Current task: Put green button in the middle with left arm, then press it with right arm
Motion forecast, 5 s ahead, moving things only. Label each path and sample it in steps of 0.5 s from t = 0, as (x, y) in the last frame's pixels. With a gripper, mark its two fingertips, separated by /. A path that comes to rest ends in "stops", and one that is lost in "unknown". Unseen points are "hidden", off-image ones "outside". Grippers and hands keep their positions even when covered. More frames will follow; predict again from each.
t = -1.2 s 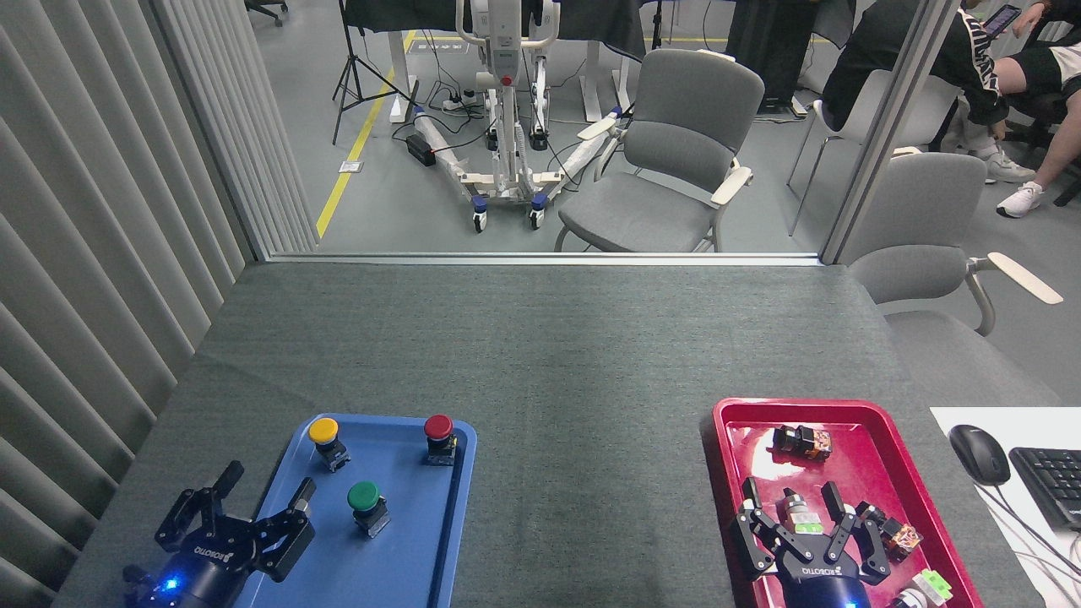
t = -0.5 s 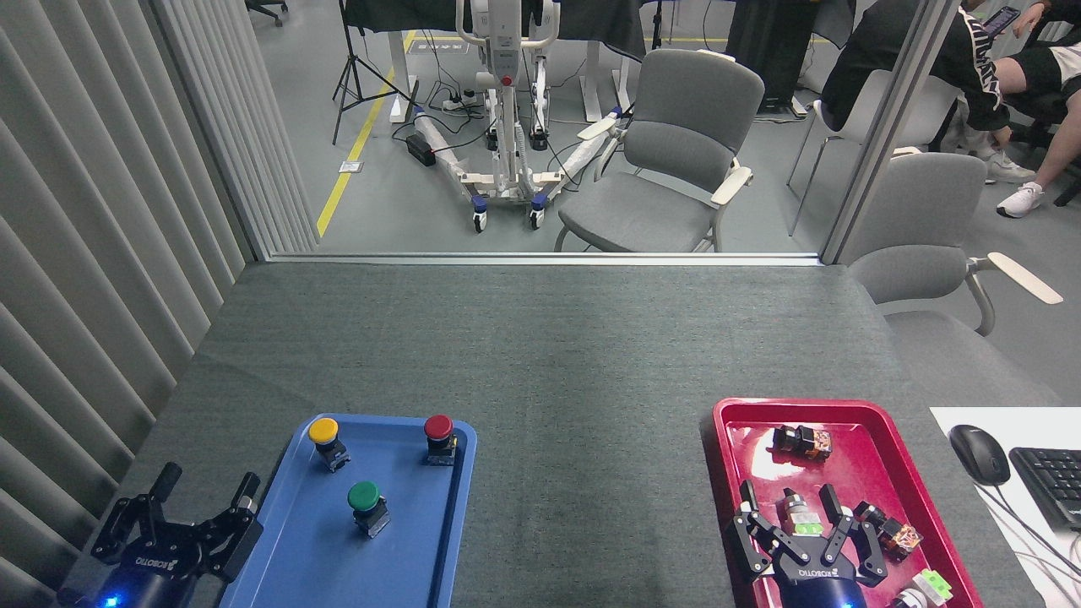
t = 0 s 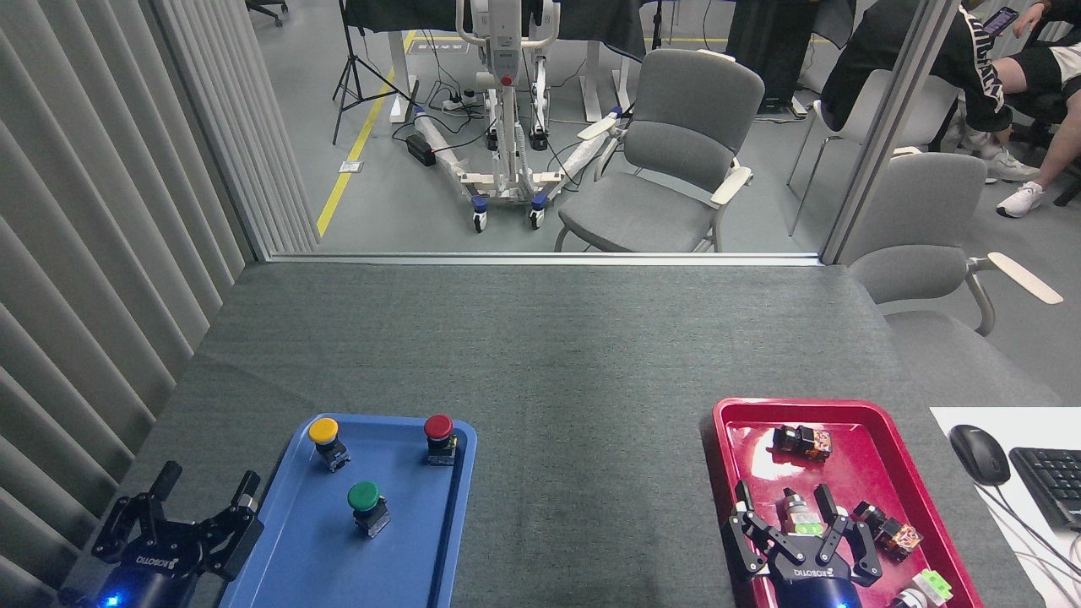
green push button: (367, 508) (367, 508) (367, 508) (367, 508) (367, 508) (369, 507) (447, 485) (572, 475) (601, 500) (595, 510) (586, 503)
robot's left gripper: (179, 458)/(251, 467) (187, 461)/(258, 471) (236, 468)/(303, 481) (295, 489)/(360, 502) (337, 501)/(397, 519) (376, 498)/(388, 501) (435, 467)/(435, 467) (605, 476)/(605, 476) (583, 479)/(632, 524) (592, 481)/(641, 531) (444, 462)/(504, 503)
robot's right gripper: (814, 485)/(741, 483) (814, 482)/(741, 480) (814, 483)/(741, 480) (814, 482)/(741, 479) (818, 481)/(744, 479) (817, 481)/(744, 479) (816, 482)/(743, 479) (817, 481)/(744, 479) (819, 481)/(746, 479) (803, 475)/(745, 474) (714, 465)/(709, 465)

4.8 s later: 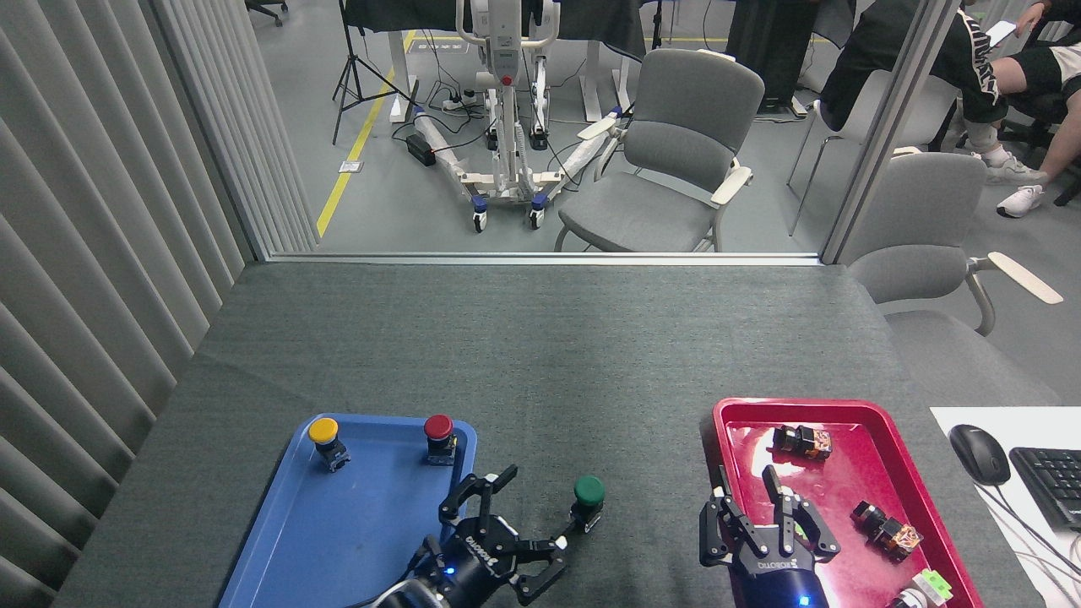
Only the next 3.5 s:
robot's left gripper: (519, 464)/(572, 510) (335, 485)/(402, 513) (307, 509)/(374, 533) (253, 500)/(324, 508) (251, 496)/(321, 502) (251, 485)/(322, 492) (261, 475)/(331, 481) (265, 459)/(335, 464)
robot's right gripper: (753, 466)/(724, 466) (664, 458)/(664, 458) (611, 471)/(605, 472) (592, 489)/(578, 493) (656, 438)/(587, 449) (741, 466)/(670, 468) (804, 494)/(729, 493) (818, 506)/(743, 503)

